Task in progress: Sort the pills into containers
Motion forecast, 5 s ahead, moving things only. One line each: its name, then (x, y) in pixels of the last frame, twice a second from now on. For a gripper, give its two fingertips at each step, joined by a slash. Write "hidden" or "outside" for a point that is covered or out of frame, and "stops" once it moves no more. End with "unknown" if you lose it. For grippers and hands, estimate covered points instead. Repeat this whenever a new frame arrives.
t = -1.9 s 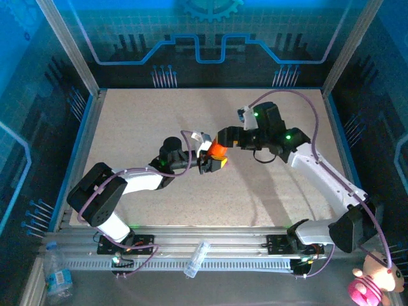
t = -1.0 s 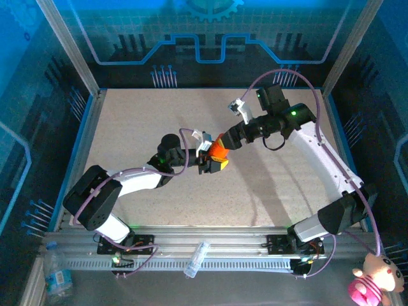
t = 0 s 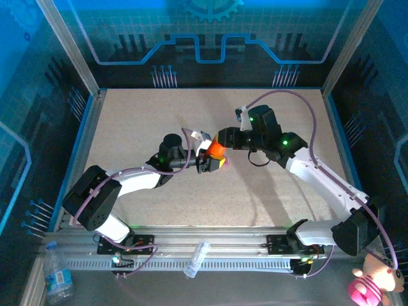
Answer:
robot's left gripper: (222, 148)/(226, 157) (224, 144)/(228, 154) (227, 149)/(229, 159) (227, 150)/(229, 161) (226, 152)/(228, 162) (222, 151)/(226, 159) (226, 149)/(228, 159) (228, 153)/(228, 163) (228, 154)/(228, 164) (226, 155)/(227, 164) (214, 155)/(220, 164)
robot's right gripper: (219, 134)/(228, 136) (227, 128)/(242, 132) (225, 133)/(239, 127) (221, 143)/(232, 137) (222, 143)/(229, 140) (218, 137)/(226, 139) (229, 129)/(244, 127) (222, 142)/(235, 135) (222, 143)/(232, 138) (221, 144)/(228, 141) (214, 144)/(221, 145)

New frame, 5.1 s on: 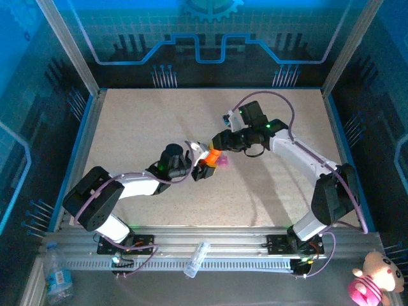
orange pill bottle: (213, 156) (216, 151) (218, 149) (218, 151) (217, 152) (214, 154) (212, 152) (212, 142) (214, 145) (214, 146) (212, 149)
robot's left gripper: (212, 155)/(218, 163) (216, 148)/(222, 158) (225, 146)/(227, 156) (227, 152)/(228, 162) (226, 153)/(227, 163) (217, 152)/(222, 161) (212, 148)/(219, 157) (219, 140)/(223, 150) (224, 146)/(225, 156) (224, 147)/(225, 156) (218, 149)/(222, 158)
robot's right gripper: (213, 144)/(220, 146) (213, 135)/(227, 139) (231, 131)/(245, 129) (220, 143)/(234, 136) (221, 143)/(228, 140) (215, 142)/(223, 142) (212, 138)/(221, 140) (232, 124)/(246, 124) (222, 136)/(236, 130) (219, 139)/(226, 136) (215, 140)/(223, 141)

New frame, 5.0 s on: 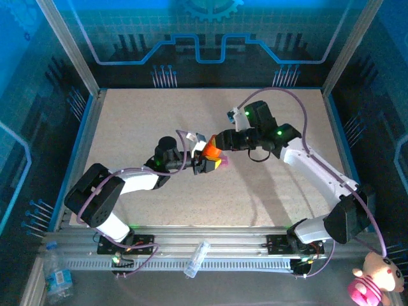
orange pill bottle: (212, 149) (212, 146) (216, 143) (217, 143) (217, 145) (217, 146) (217, 147) (217, 143) (217, 138) stops
robot's left gripper: (218, 149)/(222, 158) (219, 143)/(223, 152) (223, 141)/(226, 150) (225, 144)/(227, 154) (225, 146)/(227, 155) (225, 147)/(226, 156) (224, 150)/(227, 158) (223, 142)/(226, 151) stops
robot's right gripper: (216, 140)/(223, 141) (214, 135)/(227, 138) (229, 123)/(245, 122) (223, 133)/(236, 128) (219, 135)/(230, 131) (220, 134)/(226, 132) (221, 134)/(229, 135) (227, 115)/(242, 116) (218, 124)/(230, 120) (219, 129)/(228, 125) (218, 130)/(225, 129)

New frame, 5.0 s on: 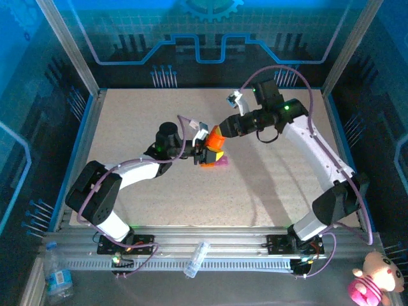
orange pill bottle: (215, 140) (209, 140) (209, 130) (210, 125) (210, 125) (211, 125) stops
robot's left gripper: (222, 142)/(225, 150) (214, 140)/(220, 147) (218, 132)/(223, 140) (223, 128)/(224, 136) (224, 128)/(224, 136) (224, 130)/(224, 137) (224, 129)/(225, 136) (225, 131)/(226, 139) stops
robot's right gripper: (218, 130)/(225, 129) (210, 131)/(217, 133) (229, 121)/(243, 126) (222, 122)/(237, 121) (208, 126)/(223, 123) (211, 124)/(223, 123) (222, 122)/(236, 121) (216, 115)/(229, 112) (213, 119)/(224, 116) (209, 125)/(219, 123) (210, 124)/(216, 122)

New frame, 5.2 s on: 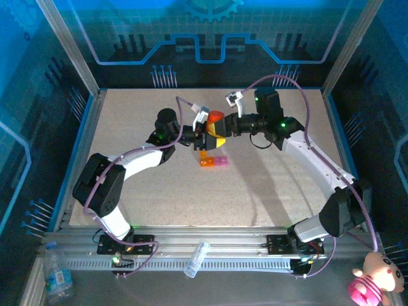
orange pill bottle: (215, 126) (218, 123) (219, 123) (218, 124) (217, 126) (214, 129) (215, 131) (215, 132) (215, 133) (215, 134) (220, 133)
robot's right gripper: (210, 124)/(216, 122) (214, 120)/(219, 118) (216, 120)/(221, 119) (217, 122)/(222, 121) (219, 125)/(225, 122) (234, 111)/(244, 107) (222, 120)/(232, 116) (221, 124)/(226, 122) (219, 125)/(225, 124) (219, 123)/(226, 124) (228, 123)/(235, 124)

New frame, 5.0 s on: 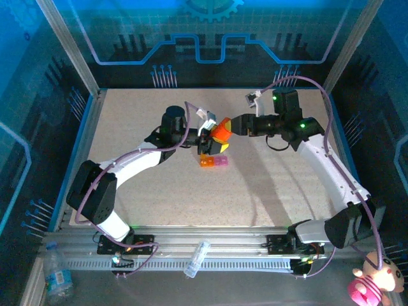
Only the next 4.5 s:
orange pill bottle: (220, 133) (220, 131) (220, 130) (221, 130) (227, 130) (235, 135) (244, 139) (249, 142) stops
robot's left gripper: (227, 133)/(229, 143) (227, 132)/(229, 141) (229, 133)/(229, 142) (229, 133)/(229, 141) (220, 128)/(226, 145) (201, 116)/(214, 132) (192, 114)/(209, 129) (184, 110)/(202, 121) (178, 112)/(197, 119) (179, 118)/(197, 124)
robot's right gripper: (228, 123)/(235, 124) (226, 122)/(235, 122) (226, 120)/(233, 119) (224, 122)/(228, 121) (235, 118)/(242, 119) (253, 122)/(261, 123) (248, 132)/(257, 133) (241, 111)/(257, 113) (215, 143)/(230, 142) (217, 155)/(232, 153)

